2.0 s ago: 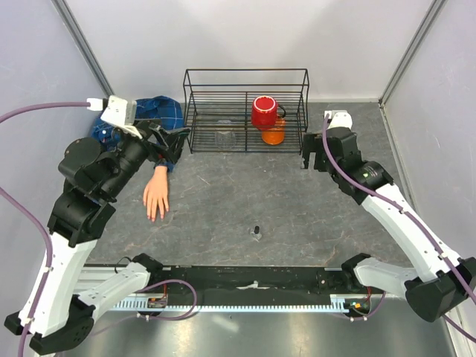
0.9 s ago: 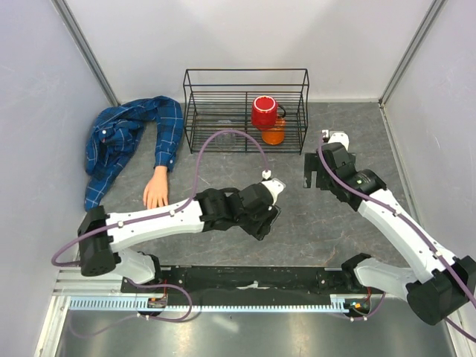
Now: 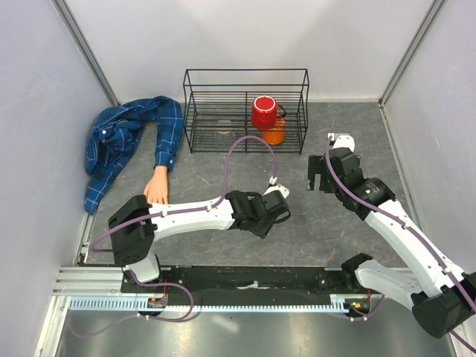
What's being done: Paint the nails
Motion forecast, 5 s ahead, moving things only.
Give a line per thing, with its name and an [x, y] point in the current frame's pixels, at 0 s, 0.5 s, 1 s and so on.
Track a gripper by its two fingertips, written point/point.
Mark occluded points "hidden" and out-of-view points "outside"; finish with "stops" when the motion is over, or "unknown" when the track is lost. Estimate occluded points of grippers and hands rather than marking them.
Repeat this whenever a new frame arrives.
clear nail polish bottle: hidden hidden hidden hidden [222, 199] [226, 204] [227, 204] [228, 204] [237, 200] [252, 196] [257, 208]
black brush cap: hidden hidden hidden hidden [221, 192] [222, 196] [223, 196] [223, 196] [232, 191] [250, 185] [254, 197]
robot's left gripper: [256, 225]/[263, 231] [253, 229]/[257, 232] [258, 229]/[258, 229] [239, 206]/[239, 206] [221, 192]/[221, 192] [223, 197]/[223, 197] [223, 197]/[223, 197] [223, 196]/[223, 196] [224, 183]/[236, 181] [241, 190]/[246, 196] [258, 188]/[259, 195]
robot's right gripper: [312, 178]/[340, 179] [311, 180]/[339, 180] [309, 181]/[337, 181] [280, 197]/[303, 187] [235, 218]/[246, 197] [226, 209]/[233, 196] [223, 208]/[226, 201] [224, 208]/[226, 202] [230, 206]/[233, 201] [250, 197]/[252, 192] [253, 213]/[253, 207]

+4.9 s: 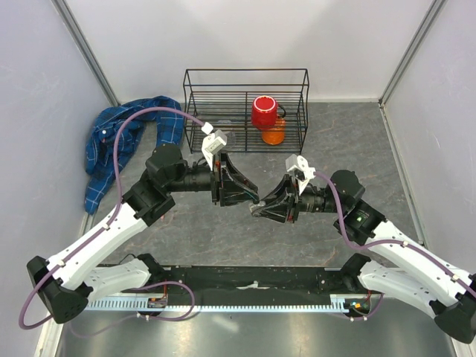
clear nail polish bottle: [257, 208] [257, 208] [255, 206] [245, 186] hidden [242, 196] [245, 211] [248, 217] hidden hidden [247, 197]
black brush cap: [254, 197] [254, 196] [254, 195] [244, 174] hidden [240, 184] [242, 200] [245, 204] hidden hidden [245, 185]
robot's left gripper: [257, 188]/[258, 196] [260, 191]/[259, 198] [261, 193]/[260, 196] [251, 168]/[253, 170] [232, 164]/[235, 164] [198, 174]/[213, 183] [231, 196]/[238, 212] [252, 207]/[254, 213] [248, 175]/[248, 175] [240, 162]/[255, 163] [227, 171]/[235, 180]
robot's right gripper: [253, 212]/[253, 206] [252, 211]/[252, 206] [251, 211]/[250, 205] [244, 187]/[247, 182] [232, 179]/[237, 175] [238, 191]/[241, 186] [239, 221]/[238, 215] [243, 222]/[242, 216] [237, 189]/[240, 184] [247, 174]/[252, 170] [244, 196]/[245, 191]

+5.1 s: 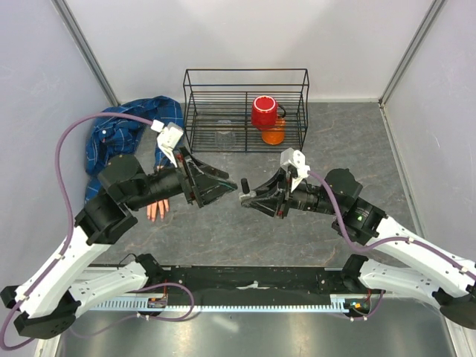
clear nail polish bottle: [247, 197] [248, 204] [243, 187] hidden [251, 179] [250, 199] [249, 200] [246, 190] hidden [246, 186] [244, 201]
black brush cap: [245, 185] [245, 191] [242, 174] hidden [248, 167] [246, 187] [246, 188] [247, 177] hidden hidden [238, 196]
robot's left gripper: [230, 174]/[238, 184] [248, 188]/[249, 194] [250, 183]/[250, 183] [246, 161]/[246, 161] [228, 165]/[245, 166] [238, 177]/[246, 187] [252, 188]/[255, 194] [250, 166]/[251, 166] [253, 155]/[253, 155] [231, 166]/[249, 174] [229, 185]/[239, 195]
robot's right gripper: [243, 201]/[244, 196] [243, 209]/[242, 203] [242, 199]/[242, 194] [242, 174]/[247, 171] [246, 181]/[249, 176] [245, 206]/[245, 200] [244, 207]/[244, 202] [238, 186]/[240, 181] [245, 171]/[250, 168] [238, 188]/[242, 183] [237, 208]/[238, 202]

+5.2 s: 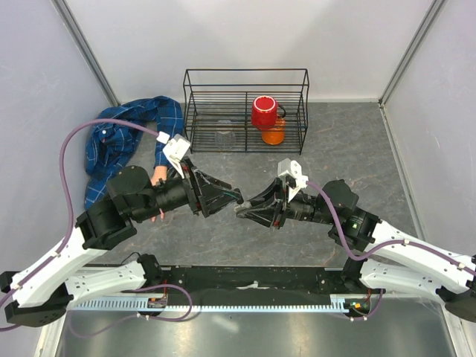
clear nail polish bottle: [242, 208] [242, 203] hidden hidden [251, 183] [250, 192] [248, 200] [247, 200] [244, 190] [242, 177] hidden
black brush cap: [238, 196] [239, 192] hidden hidden [248, 172] [245, 182] [242, 191] [243, 189] [243, 178] [240, 164] hidden
robot's left gripper: [233, 186]/[241, 194] [247, 188]/[247, 188] [243, 152]/[243, 152] [228, 157]/[244, 157] [204, 164]/[218, 173] [234, 164]/[245, 173] [232, 180]/[243, 188] [247, 182]/[254, 193] [249, 181]/[250, 182] [244, 155]/[246, 155] [241, 156]/[259, 163]
robot's right gripper: [238, 212]/[239, 206] [238, 211]/[239, 206] [237, 174]/[242, 171] [236, 174]/[241, 170] [246, 186]/[250, 181] [245, 197]/[247, 192] [243, 204]/[245, 198] [240, 204]/[241, 198] [239, 200]/[241, 194] [238, 171]/[243, 168] [240, 178]/[245, 173]

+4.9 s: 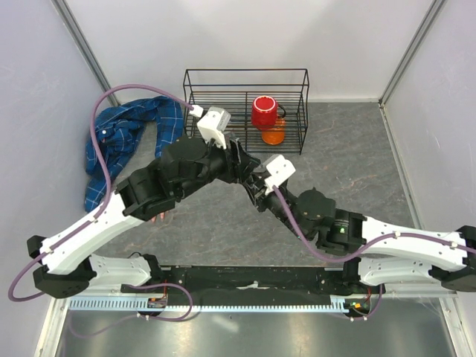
clear nail polish bottle: hidden [242, 192] [239, 207] [241, 212] [241, 212] [241, 211] [240, 209] stops
robot's left gripper: [246, 156]/[259, 160] [215, 158]/[234, 169] [220, 185]/[236, 196] [228, 198]/[240, 207] [231, 203]/[238, 208] [233, 204]/[235, 206] [231, 202]/[233, 204] [228, 199]/[231, 200] [227, 197]/[229, 198] stops
robot's right gripper: [240, 176]/[245, 172] [235, 195]/[239, 189] [235, 212]/[238, 206] [235, 216]/[238, 209] [236, 215]/[238, 209] [237, 215]/[239, 208] [235, 213]/[238, 207] stops

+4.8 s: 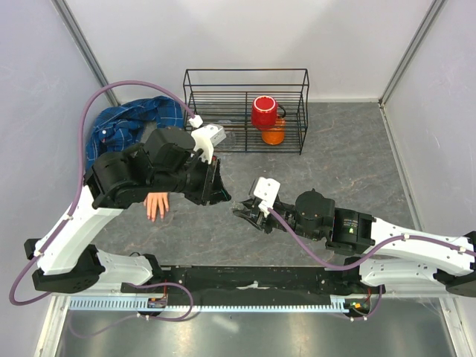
clear nail polish bottle: [238, 206] [238, 206] [238, 206] [238, 206] [238, 206] [240, 201] [243, 194] [249, 180] stops
robot's left gripper: [226, 195]/[228, 196] [225, 194]/[227, 195] [225, 194]/[227, 195] [224, 194]/[226, 195] [222, 194]/[225, 195] [220, 193]/[222, 194] [190, 169]/[193, 170] [168, 180]/[171, 179] [157, 207]/[159, 205] stops
robot's right gripper: [235, 211]/[237, 205] [235, 211]/[237, 205] [235, 211]/[237, 205] [235, 211]/[237, 205] [235, 211]/[237, 205] [235, 211]/[237, 205] [241, 202]/[244, 196] [243, 183]/[247, 178] [249, 182]/[253, 177] stops

